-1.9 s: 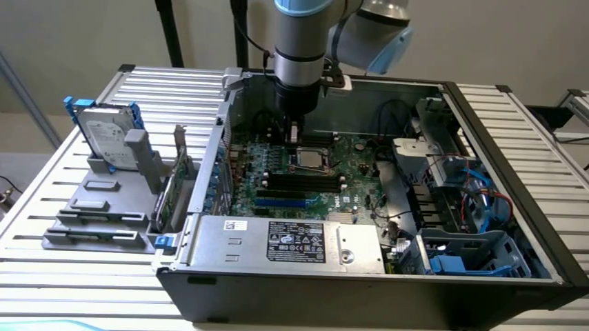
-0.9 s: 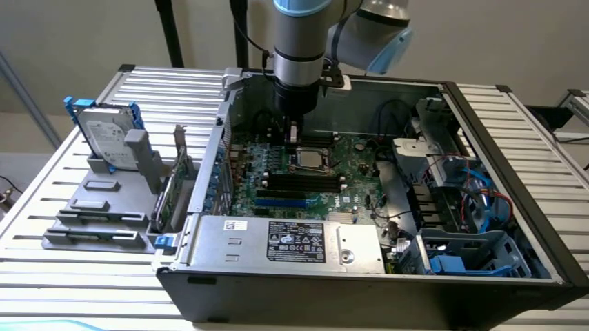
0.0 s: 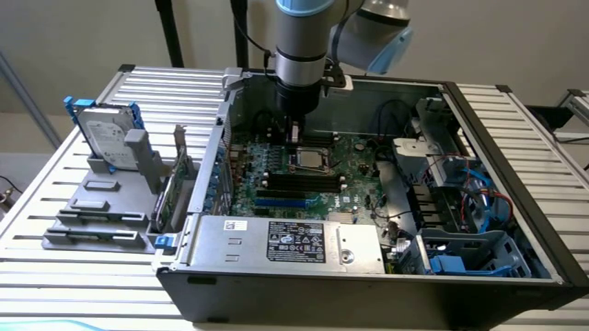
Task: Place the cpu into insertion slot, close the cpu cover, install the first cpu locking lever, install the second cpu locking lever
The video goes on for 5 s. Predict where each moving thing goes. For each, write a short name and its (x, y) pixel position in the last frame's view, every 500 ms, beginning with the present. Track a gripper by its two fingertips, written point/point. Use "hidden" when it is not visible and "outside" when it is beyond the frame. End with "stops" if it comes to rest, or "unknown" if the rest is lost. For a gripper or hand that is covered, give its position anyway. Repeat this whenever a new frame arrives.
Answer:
gripper: (291, 155)/(291, 155) (298, 153)/(298, 153) (309, 148)/(309, 148) (321, 144)/(321, 144) (334, 144)/(334, 143) (346, 143)/(346, 143) (358, 143)/(357, 143) (364, 145)/(364, 145) (362, 148)/(362, 148) (357, 149)/(357, 149) (353, 148)/(353, 147)

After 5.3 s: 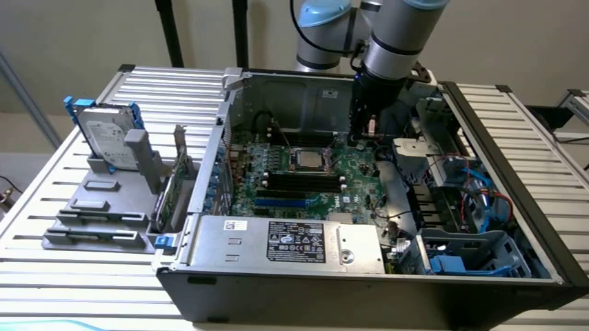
metal cpu locking lever: (335, 158) (331, 155) (328, 153) (326, 153) (323, 153) (321, 153) (319, 154) (317, 155) (315, 156) (313, 159) (312, 161)
gripper: (350, 148)/(350, 147) (344, 147)/(344, 147) (338, 147)/(338, 147) (332, 146)/(332, 146) (326, 146)/(326, 146) (320, 147)/(320, 147) (317, 148)/(317, 148) (311, 148)/(311, 148) (305, 148)/(305, 148) (298, 149)/(298, 149) (295, 152)/(295, 152)

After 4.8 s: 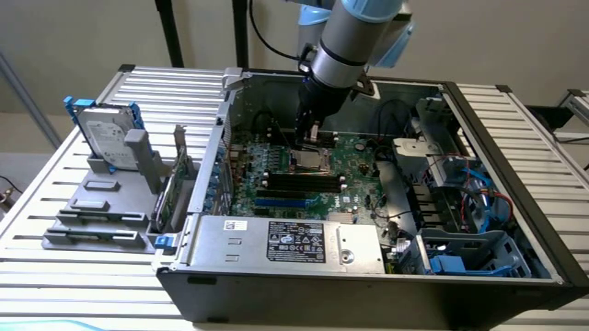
gripper: (295, 151)/(295, 151) (294, 155)/(294, 154) (293, 158)/(293, 158) (292, 161)/(292, 161) (292, 163)/(292, 163) (291, 162)/(291, 161) (290, 159)/(290, 159) (286, 159)/(286, 158) (279, 159)/(279, 159) stops

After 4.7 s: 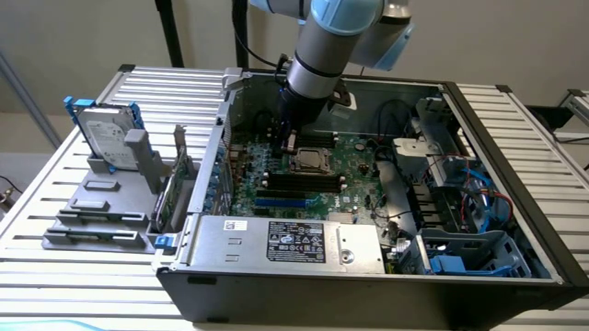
gripper: (276, 159)/(276, 159) (276, 159)/(276, 159) (276, 159)/(276, 159) (270, 158)/(271, 158) (268, 154)/(268, 154) (267, 149)/(267, 149) (267, 147)/(267, 147) (267, 146)/(267, 146) (268, 145)/(268, 145) stops

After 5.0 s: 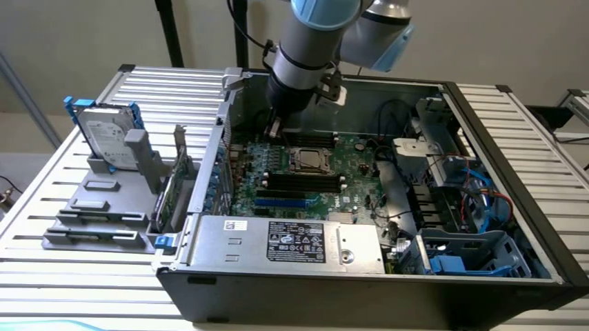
gripper: (270, 141)/(270, 141) (269, 138)/(270, 138) (267, 136)/(267, 136) (266, 134)/(266, 134) (268, 133)/(268, 133) (269, 131)/(269, 130) (271, 127)/(271, 127) (272, 126)/(272, 126) (275, 126)/(275, 126) (280, 125)/(280, 124) (284, 124)/(284, 124)

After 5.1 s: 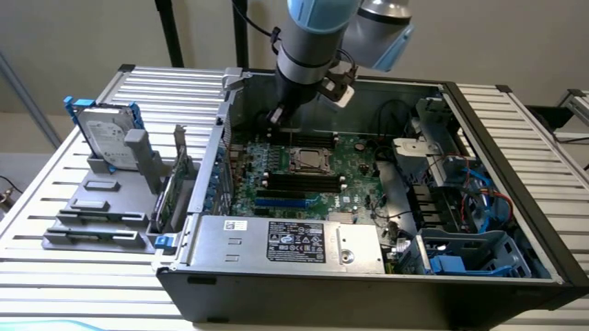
metal cpu locking lever: (292, 134) (296, 136) (300, 138) stops
gripper: (285, 125)/(285, 124) (289, 125)/(289, 125) (291, 126)/(291, 126) (292, 128)/(292, 128) (293, 131)/(293, 131) (293, 134)/(293, 134) (292, 138)/(293, 138) (292, 140)/(293, 140) stops

